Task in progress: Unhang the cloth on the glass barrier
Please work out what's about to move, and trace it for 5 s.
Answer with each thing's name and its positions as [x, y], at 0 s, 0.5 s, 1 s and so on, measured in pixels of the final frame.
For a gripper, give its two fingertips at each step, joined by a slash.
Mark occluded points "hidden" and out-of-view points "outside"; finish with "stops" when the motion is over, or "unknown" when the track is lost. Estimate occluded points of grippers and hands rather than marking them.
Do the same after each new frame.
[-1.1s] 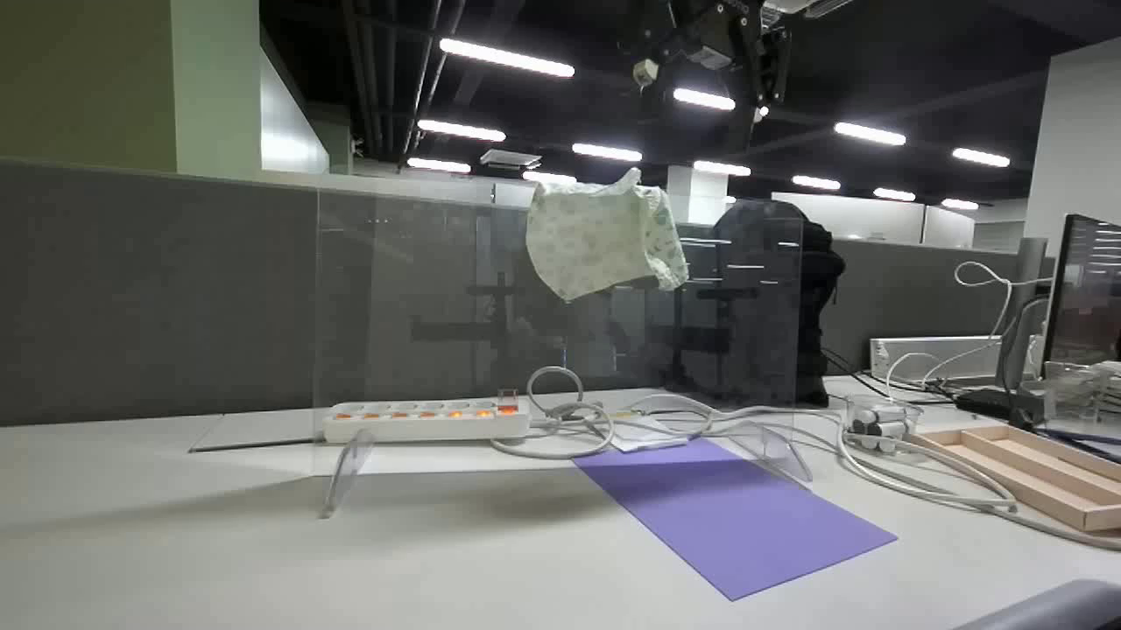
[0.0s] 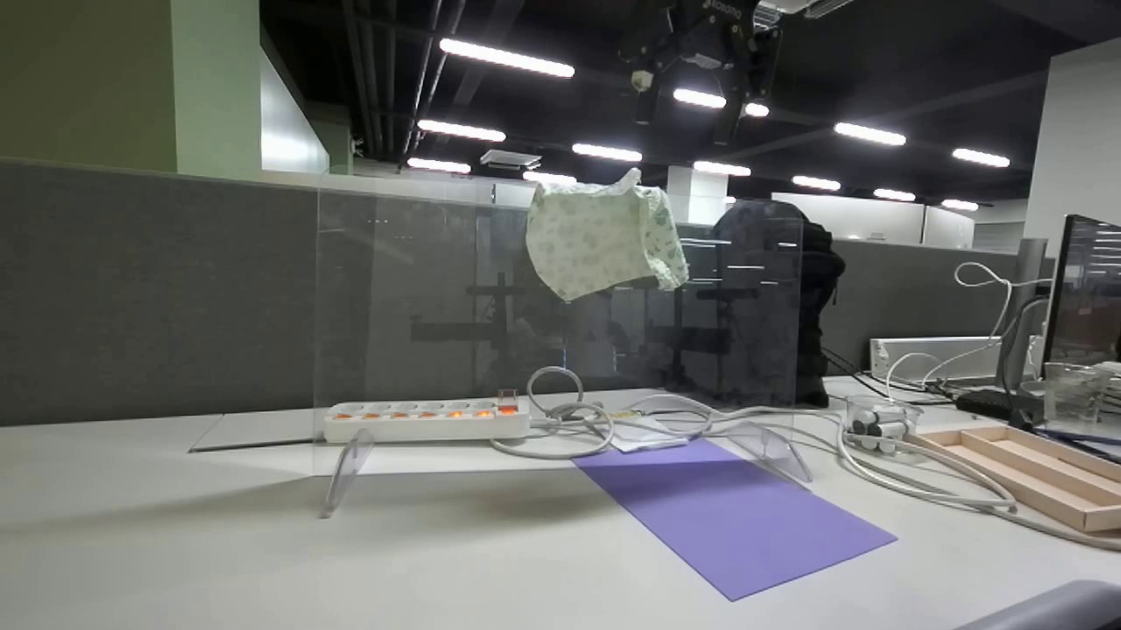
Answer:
white cloth with green pattern: [604, 236] [604, 236] [604, 236] [604, 236] [604, 236] [604, 238] [599, 262] [594, 289] [559, 428] [540, 546] [540, 546]
black two-finger gripper: [641, 121]/[722, 142] [636, 115]/[711, 127] [618, 110]/[693, 121] [616, 130]/[687, 142] [609, 166]/[663, 172] [614, 178]/[631, 180] [570, 196]/[581, 198] [522, 214]/[531, 217] [535, 247]/[544, 251] [557, 264]/[596, 267] [554, 260]/[628, 263]

